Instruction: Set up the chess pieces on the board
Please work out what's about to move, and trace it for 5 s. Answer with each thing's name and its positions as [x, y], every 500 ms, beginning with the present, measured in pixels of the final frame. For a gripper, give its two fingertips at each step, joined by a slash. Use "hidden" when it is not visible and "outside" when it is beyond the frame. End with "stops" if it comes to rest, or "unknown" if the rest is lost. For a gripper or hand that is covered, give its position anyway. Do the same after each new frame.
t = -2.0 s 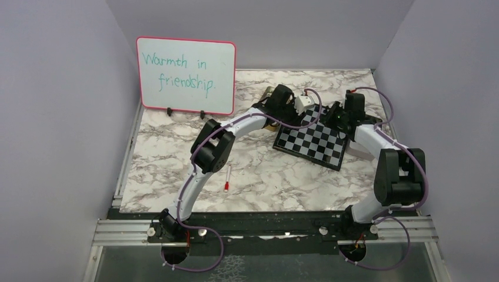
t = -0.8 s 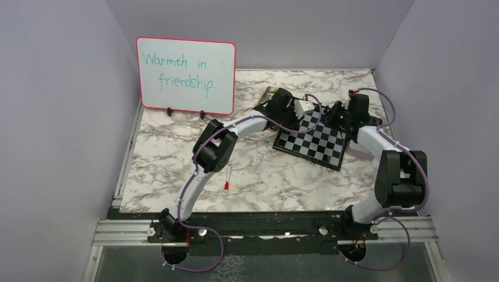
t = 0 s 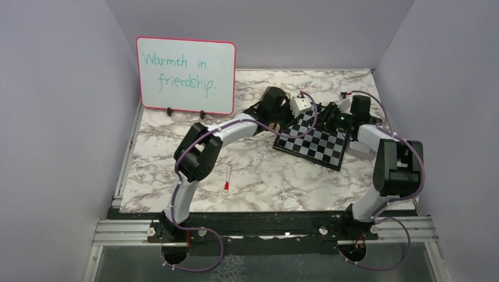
robot's left gripper: [297, 119]/[298, 121] [299, 122]/[299, 124] [301, 123]/[301, 125] [301, 123]/[302, 125] [301, 123]/[302, 125] [300, 120]/[302, 126] [289, 116]/[299, 134] [249, 110]/[266, 119] [229, 136]/[247, 142] [230, 139]/[248, 147] [229, 139]/[247, 147]
robot's right gripper: [308, 121]/[310, 124] [304, 117]/[306, 120] [304, 120]/[305, 122] [303, 121]/[304, 123] [301, 122]/[302, 123] [302, 122]/[302, 122] [308, 115]/[308, 115] [316, 106]/[316, 106] [312, 105]/[312, 105] [311, 111]/[311, 111] [310, 111]/[310, 111]

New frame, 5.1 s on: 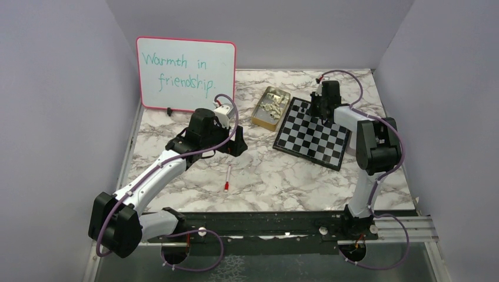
robot's right gripper: [310, 111]/[310, 111] [309, 111]/[312, 111] [308, 113]/[311, 113] [308, 114]/[309, 114] [308, 115]/[309, 115] [309, 113]/[309, 113] [314, 114]/[315, 114] [350, 109]/[353, 110] [363, 121]/[367, 122] [362, 126]/[368, 127] [361, 128]/[365, 128]

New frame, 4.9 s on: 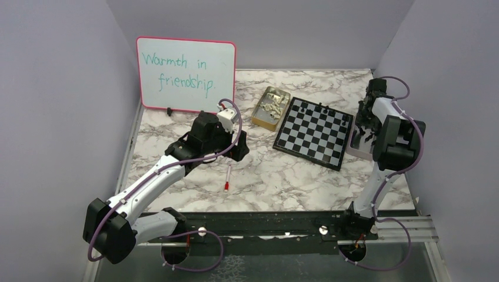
black chess piece: [362, 132] [362, 132] [361, 132] [347, 120] [311, 114] [286, 118] stops
robot's left gripper: [230, 140]/[249, 150] [230, 140]/[249, 150] [230, 140]/[248, 149] [232, 139]/[250, 147] [245, 126]/[262, 131] [262, 122]/[275, 124] [273, 119]/[285, 122] [277, 118]/[284, 120] [279, 120]/[281, 122] [275, 115]/[286, 123] [279, 117]/[287, 122]
robot's right gripper: [360, 127]/[365, 128] [360, 130]/[364, 130] [363, 130]/[364, 130] [360, 119]/[361, 119] [307, 113]/[307, 113] [285, 117]/[285, 117] stops

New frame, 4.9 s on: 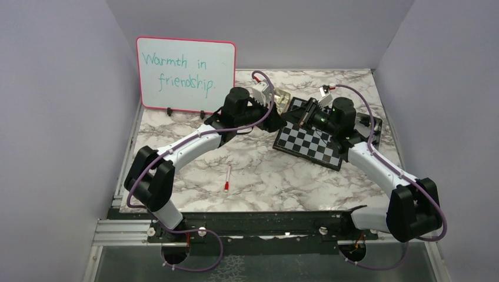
black chess piece: [281, 117] [282, 118] [282, 123] [282, 127] [281, 130] [281, 128] [302, 118] [308, 110] [309, 103] [309, 105] [309, 107]
robot's left gripper: [278, 117]/[287, 122] [283, 121]/[285, 122] [278, 128]/[279, 131] [277, 134]/[277, 137] [278, 136]/[278, 139] [273, 125]/[278, 147] [252, 128]/[264, 148] [232, 137]/[249, 152] stops
robot's right gripper: [282, 116]/[282, 116] [282, 118]/[283, 118] [286, 122]/[288, 122] [282, 129]/[284, 129] [276, 132]/[278, 133] [277, 130]/[277, 130] [305, 113]/[306, 113] [315, 106]/[316, 106] [313, 95]/[313, 95] [312, 100]/[313, 100] [313, 102]/[313, 102]

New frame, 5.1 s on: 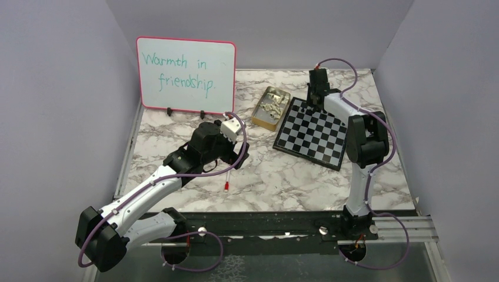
robot's right gripper: [313, 102]/[313, 103] [312, 104]/[313, 105] [311, 105]/[314, 105] [312, 94]/[317, 95] [345, 98]/[350, 99] [365, 117]/[371, 120] [369, 119]/[375, 122] [369, 131]/[375, 134] [366, 135]/[370, 137] stops

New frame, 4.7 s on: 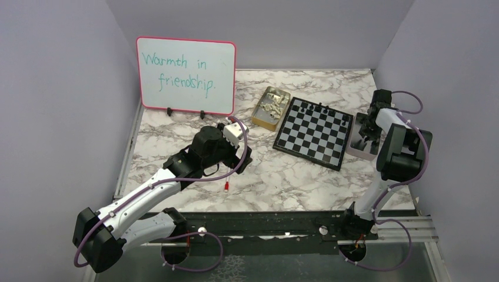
black chess piece: [366, 139] [366, 138] [366, 137] [366, 136] [366, 136] [366, 136] [366, 136] [366, 134] [365, 127] [347, 116] [321, 111]
robot's right gripper: [365, 137]/[370, 139] [368, 138]/[369, 138] [371, 136]/[371, 136] [372, 126]/[372, 126] [370, 125]/[373, 126] [367, 131]/[370, 133] [366, 133]/[369, 134] [368, 133]/[369, 134] [374, 120]/[374, 120] [346, 111]/[346, 111] [319, 108]/[319, 108]

